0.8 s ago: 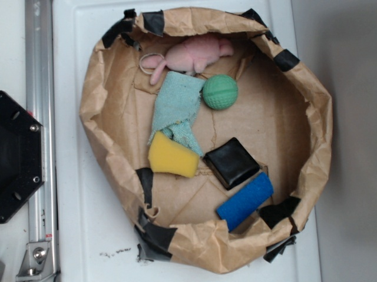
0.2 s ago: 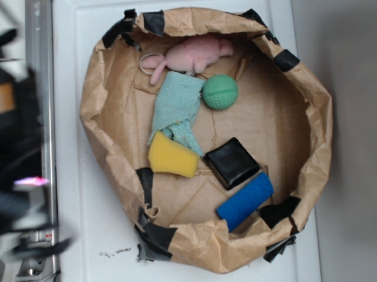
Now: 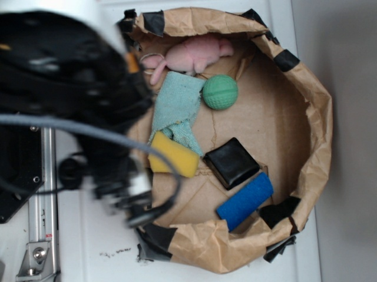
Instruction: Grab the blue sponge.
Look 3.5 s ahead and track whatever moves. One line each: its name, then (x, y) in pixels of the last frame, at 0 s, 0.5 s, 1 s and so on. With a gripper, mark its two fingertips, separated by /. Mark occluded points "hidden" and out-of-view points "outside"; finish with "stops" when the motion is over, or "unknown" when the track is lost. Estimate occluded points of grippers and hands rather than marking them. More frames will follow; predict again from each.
blue sponge: (245, 201) (245, 201) (244, 200) (243, 199) (241, 201) (232, 187) (221, 163) (212, 143)
yellow sponge: (172, 157) (172, 157) (173, 166) (167, 173) (162, 174) stops
black leather wallet: (232, 163) (232, 163) hidden hidden hidden hidden hidden (242, 139)
black robot gripper: (88, 138)/(121, 120) (179, 154)/(212, 135) (195, 162)/(234, 139) (191, 172)/(239, 147) (202, 187)/(241, 167) (211, 181)/(235, 166) (200, 158)/(225, 144) (192, 140)/(217, 126)

